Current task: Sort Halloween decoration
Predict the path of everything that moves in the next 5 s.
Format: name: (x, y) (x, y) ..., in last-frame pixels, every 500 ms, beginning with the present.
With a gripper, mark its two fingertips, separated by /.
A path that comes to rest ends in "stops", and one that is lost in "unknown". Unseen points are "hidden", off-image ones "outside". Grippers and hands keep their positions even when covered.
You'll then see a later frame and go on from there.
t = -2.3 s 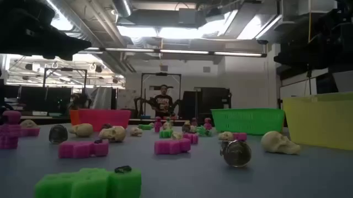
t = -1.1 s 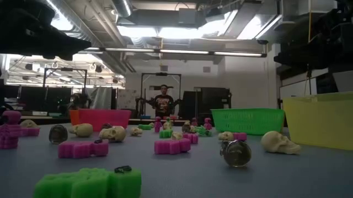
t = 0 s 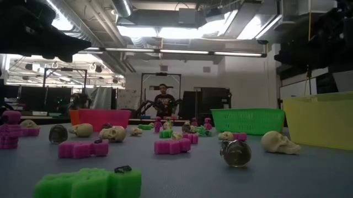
robot's right gripper: (279, 53)/(275, 58) (276, 46)/(273, 59) (273, 20)/(269, 39) (233, 32)/(239, 42) (194, 68)/(202, 73) (183, 92)/(191, 93) (185, 114)/(191, 112) (187, 121)/(194, 118) (189, 122)/(195, 120) stops

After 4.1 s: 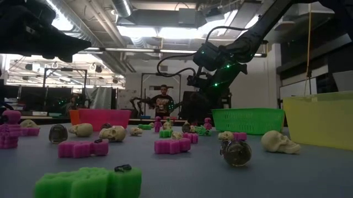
purple mummy figurine: (194, 123) (194, 123) (194, 123) (197, 120) (212, 109) (227, 97) (241, 92) (248, 96) hidden hidden hidden
robot's left gripper: (90, 44)/(90, 44) (90, 44)/(90, 44) (90, 44)/(90, 44) (90, 44)/(90, 44) (90, 44)/(90, 44) (90, 44)/(90, 44) (90, 44)/(90, 44) (90, 44)/(90, 44) (90, 44)/(90, 44) (92, 44)/(88, 38) (90, 35)/(82, 26)
robot's right gripper: (189, 122)/(195, 120) (190, 122)/(193, 120) (191, 121)/(193, 121) (191, 121)/(192, 121) (191, 110)/(192, 109) (213, 87)/(214, 87) (239, 94)/(239, 94) (245, 97)/(243, 95) stops

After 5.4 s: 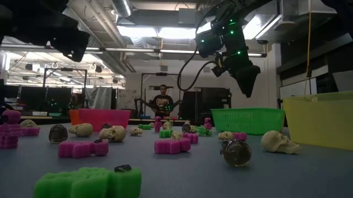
purple mummy figurine: (9, 130) (9, 130) (9, 130) (9, 130) (9, 130) (10, 130) (61, 101) (146, 48) (158, 40) stops
robot's left gripper: (88, 34)/(75, 24) (59, 54)/(34, 40) (35, 100)/(0, 92) (31, 125)/outside (24, 124)/(3, 122) (17, 123)/(10, 123) (73, 88)/(70, 87) (149, 42)/(149, 41) (158, 36)/(159, 35) stops
robot's right gripper: (249, 97)/(245, 94) (249, 98)/(245, 94) (249, 98)/(245, 94) (248, 98)/(245, 94) (248, 98)/(245, 94) (249, 95)/(245, 92) (238, 69)/(237, 72) (202, 45)/(197, 54) (178, 36)/(174, 45) (164, 45)/(162, 55) (157, 36)/(156, 48)

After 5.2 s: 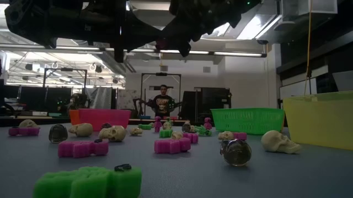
purple mummy figurine: (161, 41) (161, 41) (163, 46) (190, 77) (238, 97) (248, 100) hidden hidden hidden hidden hidden
robot's left gripper: (160, 35)/(161, 34) (160, 35)/(161, 34) (160, 36)/(161, 34) (159, 39)/(162, 31) (159, 42)/(161, 34) stops
robot's right gripper: (157, 38)/(156, 47) (157, 43)/(157, 45) (159, 46)/(159, 48) (196, 88)/(196, 88) (247, 99)/(247, 98) (251, 101)/(251, 100) (251, 102)/(251, 100) (251, 102)/(251, 100) (229, 97)/(230, 98) (204, 80)/(199, 82) (206, 98)/(200, 98)

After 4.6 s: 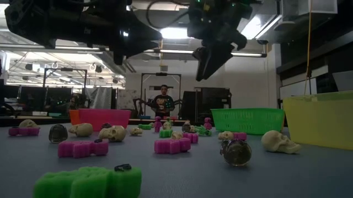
purple mummy figurine: (207, 125) (207, 125) (207, 125) (207, 125) (207, 125) (207, 122) (204, 110) (214, 101) (232, 96) (250, 97) hidden
robot's right gripper: (203, 80)/(198, 82) (206, 103)/(200, 102) (209, 117)/(202, 115) (209, 132)/(202, 129) (209, 133)/(202, 130) (206, 132)/(205, 131) (207, 123)/(205, 123) (206, 96)/(204, 96) (232, 99)/(231, 98) (251, 101)/(250, 101) (251, 101)/(250, 101)

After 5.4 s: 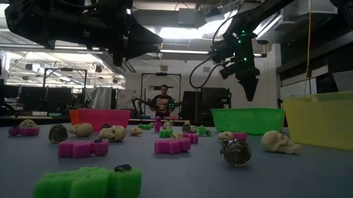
robot's left gripper: (159, 47)/(161, 40) (159, 47)/(161, 40) (159, 47)/(161, 40) (174, 56)/(177, 51) (174, 59)/(178, 56) (173, 88)/(177, 87) (172, 111)/(175, 111) (170, 114)/(173, 115) (170, 115)/(172, 116) (169, 116)/(171, 117) (169, 119)/(171, 120)

